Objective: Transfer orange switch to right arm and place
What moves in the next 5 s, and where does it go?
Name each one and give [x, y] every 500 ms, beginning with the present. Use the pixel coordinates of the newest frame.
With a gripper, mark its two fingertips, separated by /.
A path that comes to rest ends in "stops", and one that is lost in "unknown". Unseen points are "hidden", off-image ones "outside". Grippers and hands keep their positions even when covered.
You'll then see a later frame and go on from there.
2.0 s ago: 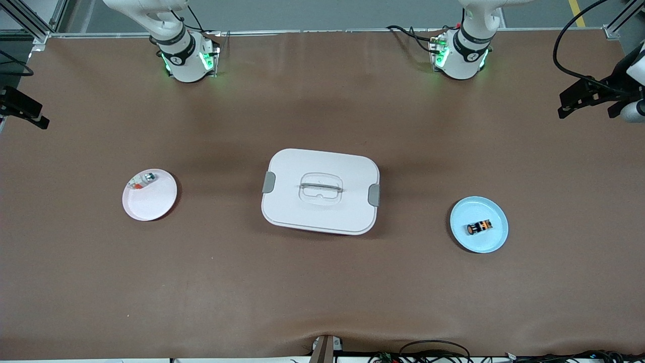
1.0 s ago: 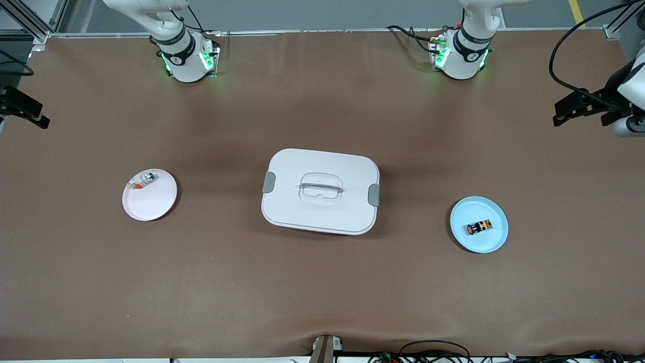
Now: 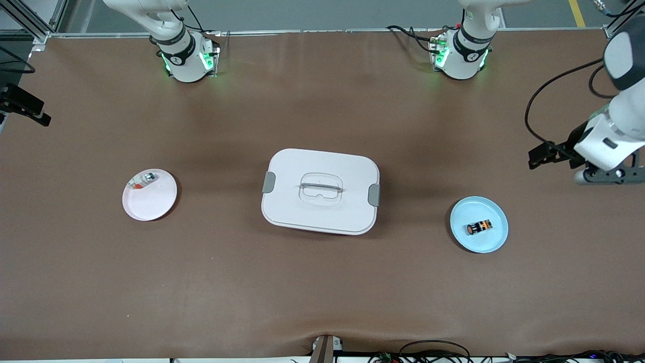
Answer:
robot's left gripper: [531, 167]/[569, 167] [511, 198]/[544, 197] [493, 212]/[523, 211] [482, 221]/[509, 218] [474, 224]/[500, 221] [471, 229]/[496, 226] [468, 232]/[493, 228] [467, 233]/[491, 228] [467, 233]/[490, 228] [469, 233]/[487, 228] [472, 225]/[492, 221]

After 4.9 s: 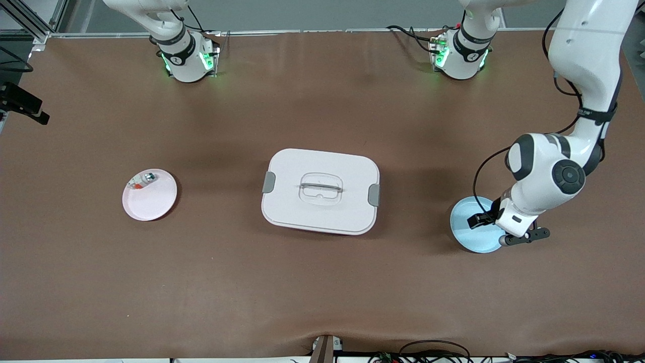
orange and black switch: [479, 221] [463, 208] [423, 197] [374, 184] [323, 170] [290, 158] [274, 145] [268, 142] stops
robot's left gripper: [472, 227]/[491, 223] [461, 212]/[482, 206] [416, 204]/[435, 192] [361, 193]/[375, 174] [316, 185]/[324, 162] [285, 171]/[290, 148] [272, 158]/[277, 135] [266, 154]/[272, 131] stops
robot's right gripper: [3, 119]/[46, 121] [1, 119]/[45, 121] outside/[40, 121] outside/[34, 119] [51, 123]/[83, 118] [120, 136]/[142, 128] [181, 132]/[200, 123] [215, 135]/[234, 130] [240, 133]/[259, 127] [251, 139]/[271, 134] [259, 142]/[278, 137]

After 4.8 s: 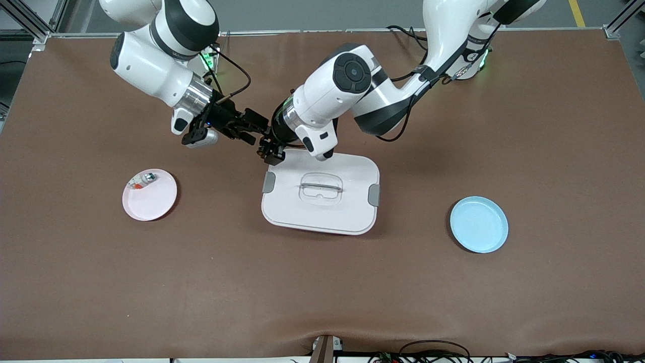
orange and black switch: [266, 143] [266, 144] [264, 146] [261, 149] [228, 157] [182, 166] [163, 177] [151, 187] [148, 192] [150, 193] [153, 194]
robot's left gripper: [263, 157]/[269, 133] [263, 157]/[269, 134] [263, 158]/[268, 134] [276, 176]/[283, 145] [334, 192]/[346, 161] [394, 196]/[419, 172] [438, 209]/[468, 187] [500, 210]/[535, 192] [527, 200]/[567, 186] [555, 168]/[598, 158] [557, 134]/[603, 131]
robot's right gripper: [256, 142]/[276, 137] [264, 142]/[278, 139] [269, 142]/[278, 139] [265, 146]/[275, 141] [222, 157]/[233, 149] [176, 169]/[185, 158] [148, 183]/[155, 171] [144, 193]/[149, 182] [137, 200]/[141, 189] [142, 200]/[145, 189] [143, 201]/[146, 190]

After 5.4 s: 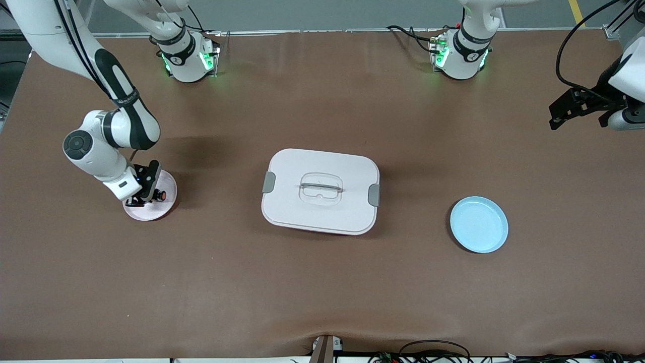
robot's left gripper: [553, 127]/[598, 124] [545, 124]/[590, 121] [544, 124]/[588, 121] [543, 124]/[588, 121] [543, 124]/[587, 121] [543, 124]/[587, 121] [542, 124]/[587, 121] [543, 124]/[587, 121] [543, 124]/[587, 122] [541, 127]/[586, 124] [540, 129]/[584, 126]
robot's right gripper: [147, 202]/[151, 191] [150, 204]/[154, 193] [147, 209]/[155, 188] [138, 206]/[147, 180] [123, 194]/[138, 169] [103, 174]/[122, 150] [83, 157]/[110, 137] [77, 154]/[111, 139] [55, 155]/[93, 143] [18, 143]/[62, 137] [21, 140]/[64, 137]

